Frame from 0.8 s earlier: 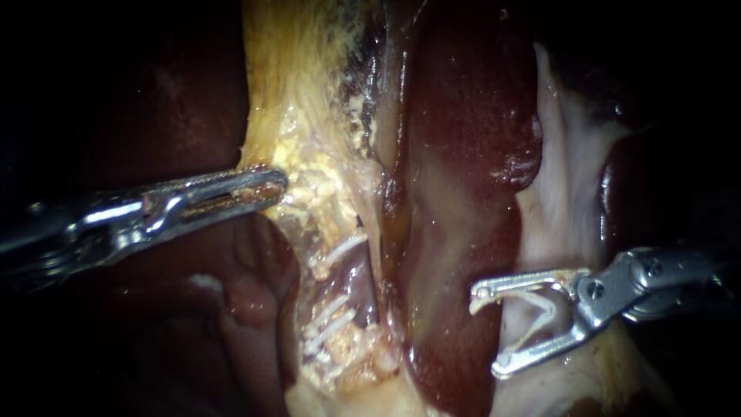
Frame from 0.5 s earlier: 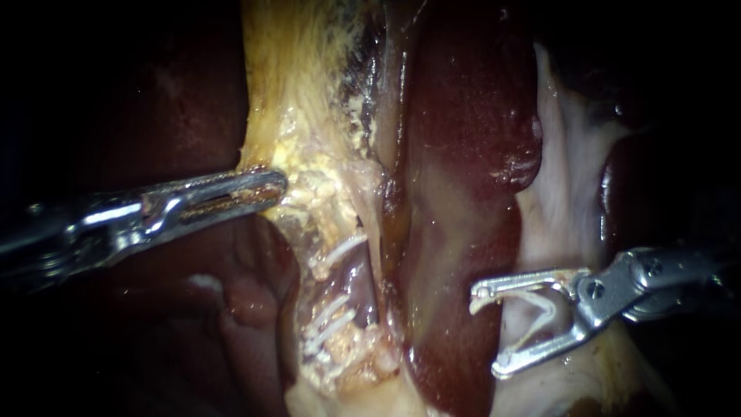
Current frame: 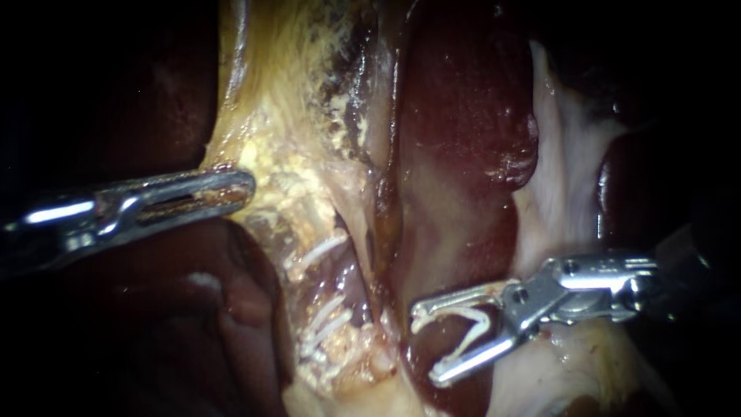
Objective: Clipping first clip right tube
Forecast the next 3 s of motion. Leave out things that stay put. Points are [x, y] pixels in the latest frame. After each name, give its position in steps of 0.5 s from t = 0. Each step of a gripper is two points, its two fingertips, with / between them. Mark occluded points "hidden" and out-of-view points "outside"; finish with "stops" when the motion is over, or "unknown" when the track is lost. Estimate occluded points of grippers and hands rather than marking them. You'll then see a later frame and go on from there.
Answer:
white surgical clip: [459, 332] [417, 309] [397, 317] [379, 327] [369, 343] [362, 337] [357, 332]
left gripper: [252, 178]/[250, 195] [237, 175]/[235, 192] stops
right gripper: [413, 310]/[435, 380] [376, 291]/[393, 349] [357, 300]/[374, 356] [340, 312]/[357, 368] [334, 333]/[348, 384] [327, 337]/[334, 366] [321, 339]/[323, 352]

